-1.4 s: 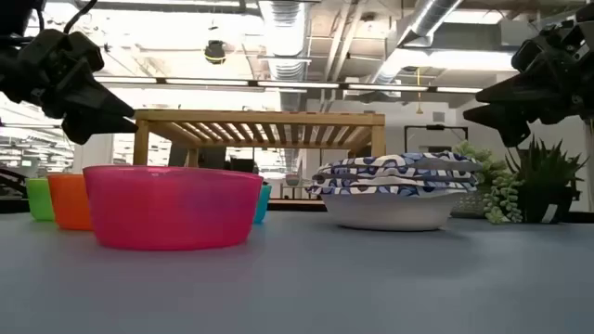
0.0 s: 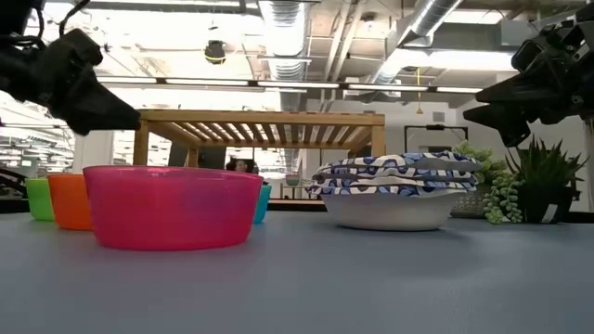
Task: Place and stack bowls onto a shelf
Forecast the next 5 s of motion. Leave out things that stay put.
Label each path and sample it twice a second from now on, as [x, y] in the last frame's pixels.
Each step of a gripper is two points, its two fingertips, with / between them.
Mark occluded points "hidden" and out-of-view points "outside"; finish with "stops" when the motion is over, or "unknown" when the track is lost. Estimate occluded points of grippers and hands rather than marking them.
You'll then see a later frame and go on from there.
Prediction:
robot's left gripper: [141, 124]/[139, 118] [141, 121]/[132, 122] [142, 109]/[137, 91] [149, 91]/[147, 67] [149, 84]/[146, 57] [144, 53]/[138, 19] [123, 27]/outside [67, 122]/[64, 101] [67, 162]/[52, 163] [70, 176]/[49, 182] [54, 198]/[34, 205]
robot's right gripper: [482, 99]/[468, 116] [482, 99]/[468, 116] [481, 99]/[468, 116] [472, 103]/[463, 118] [471, 104]/[462, 118] [470, 101]/[463, 121] stops

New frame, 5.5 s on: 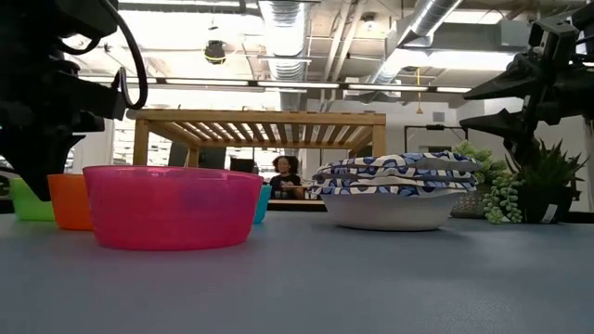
green plastic bowl: [60, 199] [68, 170] [114, 123] [159, 77] [197, 47] [205, 84] [213, 105] stops
robot's left gripper: [47, 200]/[47, 200] [51, 161]/[51, 161] [57, 85]/[57, 85] outside [207, 40]/[207, 40] [213, 89]/[213, 89] [210, 106]/[210, 106] [209, 99]/[204, 98] [216, 25]/[209, 7] [162, 14]/outside [76, 143]/[71, 135]

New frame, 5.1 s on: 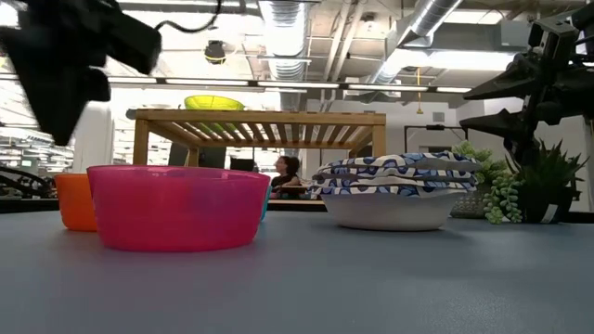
orange plastic bowl: [117, 202] [117, 202] [117, 202] [117, 201] [100, 167] [114, 69] [193, 20] [212, 45] [226, 71] [222, 71] [222, 53]
robot's left gripper: [58, 145]/[43, 133] [89, 131]/[39, 124] [97, 167]/[58, 168] [71, 204]/[56, 206] [60, 163]/[60, 163] [99, 11]/[99, 11] [203, 8]/[203, 8] [218, 43]/[218, 43] [225, 68]/[225, 68] [219, 65]/[219, 65] [215, 55]/[215, 55]
robot's right gripper: [469, 98]/[465, 124] [468, 98]/[465, 124] [468, 98]/[465, 124] [468, 98]/[465, 125] [468, 98]/[465, 124] [468, 98]/[465, 124] [469, 98]/[465, 124] [464, 100]/[462, 125] [459, 104]/[459, 128] stops

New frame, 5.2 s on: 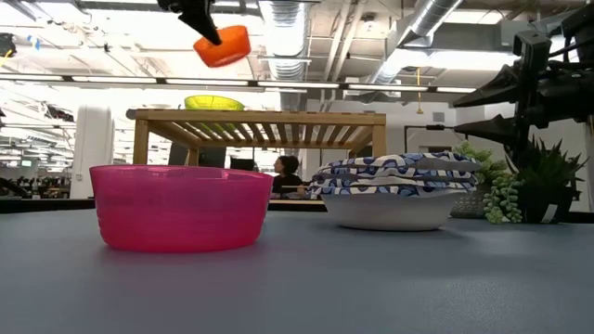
orange plastic bowl: [223, 46] [218, 85] [215, 94] [212, 98] [210, 103] [210, 103] [210, 103] [210, 103] [210, 103] hidden hidden
blue plastic bowl: [229, 203] [229, 203] [229, 203] [229, 203] [229, 203] [229, 203] [229, 203] [229, 203] [229, 203] [220, 199] [214, 135]
robot's left gripper: [221, 47]/[221, 47] [215, 87]/[215, 87] [208, 92]/[208, 92] [206, 94]/[203, 93] [215, 75]/[208, 72] [217, 52]/[199, 38] [211, 119]/[185, 112] [208, 156]/[176, 154] [204, 210]/[175, 216] [193, 206]/[192, 206] [176, 166]/[176, 166]

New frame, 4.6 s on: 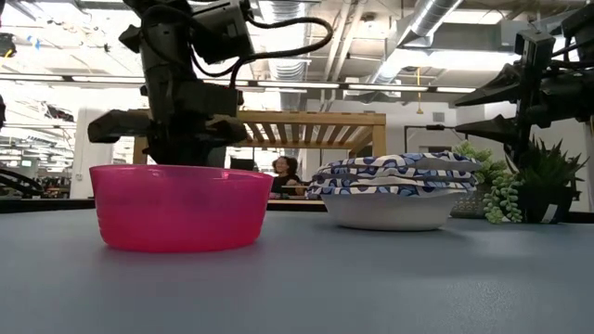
blue plastic bowl: [218, 198] [213, 119] [220, 39] [219, 39] [214, 66] [213, 75] [212, 84] [211, 91] [211, 96] stops
robot's left gripper: [191, 204]/[191, 204] [177, 139]/[177, 139] outside [215, 37]/[215, 37] [213, 82]/[213, 82] [210, 84]/[210, 84] [209, 85]/[209, 85] [211, 85]/[210, 85] [214, 79]/[211, 79] [215, 17]/outside outside

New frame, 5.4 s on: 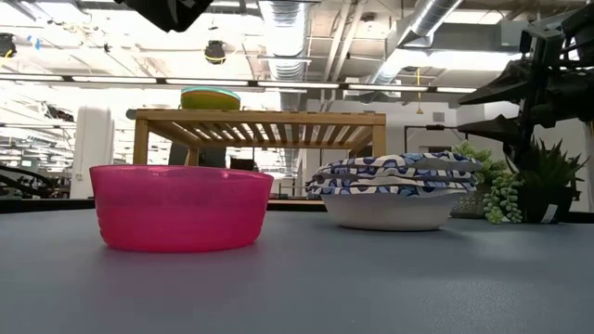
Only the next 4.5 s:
pink plastic bowl: [181, 208] [181, 208] [181, 208] [167, 193] [160, 165] [179, 83] [198, 1] [201, 10] [217, 48] [219, 69]
robot's left gripper: [164, 23]/outside [164, 66]/[116, 46] [152, 194]/[99, 194] [111, 201]/[108, 201] [110, 113]/[110, 113] outside outside outside [219, 45]/[219, 45] [217, 61]/[217, 61]

